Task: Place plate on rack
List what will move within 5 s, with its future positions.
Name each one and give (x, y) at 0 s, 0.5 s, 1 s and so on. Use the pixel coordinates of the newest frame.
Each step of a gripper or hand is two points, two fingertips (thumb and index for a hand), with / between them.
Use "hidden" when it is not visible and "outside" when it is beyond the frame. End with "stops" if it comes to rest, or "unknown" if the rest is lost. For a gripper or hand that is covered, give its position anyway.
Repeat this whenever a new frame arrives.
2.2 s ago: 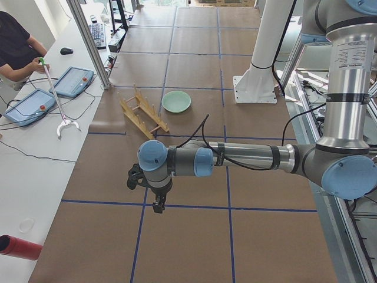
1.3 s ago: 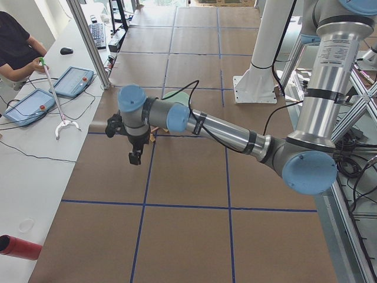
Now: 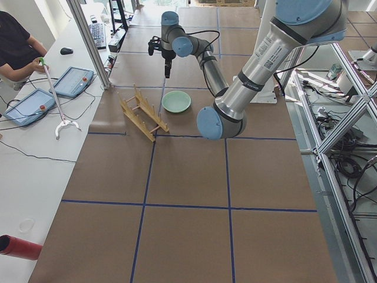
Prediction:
pale green plate: (176, 101) (176, 101) (176, 101) (176, 101) (176, 101) (176, 101) (176, 101) (177, 96) (173, 82) (168, 65) (161, 60)
hand on the left: (41, 59)/(47, 66) (41, 59)/(47, 66) (41, 59)/(47, 66) (41, 59)/(47, 66) (41, 59)/(47, 66) (41, 59)/(47, 66) (41, 59)/(46, 66) (41, 62)/(44, 67) (25, 51)/(26, 52) (5, 36)/(4, 32) (1, 31)/(0, 27)
robot's left gripper: (167, 78)/(169, 67) (180, 81)/(180, 72) (179, 91)/(180, 82) (178, 95)/(179, 87) (178, 96)/(179, 89) (178, 95)/(178, 90) (178, 94)/(178, 92) (178, 89)/(178, 88) (177, 70)/(177, 70) (170, 50)/(170, 50) (160, 44)/(160, 43)

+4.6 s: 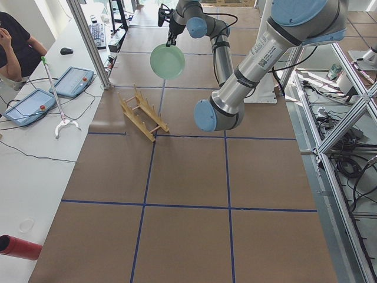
pale green plate: (167, 61) (159, 60) (147, 63) (134, 68) (124, 73) (121, 80) (124, 84) (127, 87) (128, 90) stops
robot's left gripper: (168, 48)/(168, 47) (158, 43)/(158, 42) (146, 34)/(146, 33) (131, 44)/(131, 44) (120, 60)/(120, 60) (117, 66)/(117, 65) (118, 70)/(118, 69) (122, 75)/(122, 74) (127, 78)/(126, 78) (127, 81)/(126, 78) (131, 87)/(125, 72)

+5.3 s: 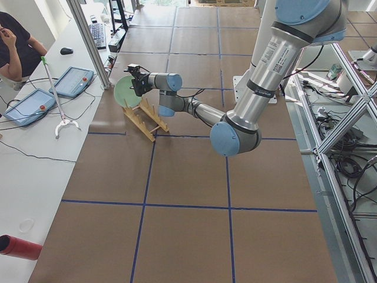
white reacher tool with green handle: (57, 100) (57, 100) (57, 100) (57, 100) (57, 100) (57, 100) (57, 98) (56, 96) (55, 93) (53, 87) (53, 90)
hand on the left: (1, 34)/(2, 29) (1, 35)/(2, 30) (7, 35)/(7, 30) (18, 41)/(24, 40) (31, 49)/(36, 53) (43, 56)/(48, 65) (41, 55)/(48, 64) (39, 54)/(47, 63) (37, 53)/(46, 60) stops
hand on the right: outside outside outside outside outside (45, 60)/(50, 66) (45, 58)/(50, 64) (44, 56)/(50, 63) (43, 54)/(50, 61) stops
robot's left gripper: (130, 87)/(125, 71) (131, 89)/(132, 73) (130, 97)/(135, 83) (124, 114)/(132, 103) (123, 135)/(134, 123) (132, 172)/(142, 156) (159, 211)/(163, 190) (168, 207)/(170, 186) (168, 209)/(173, 188) stops

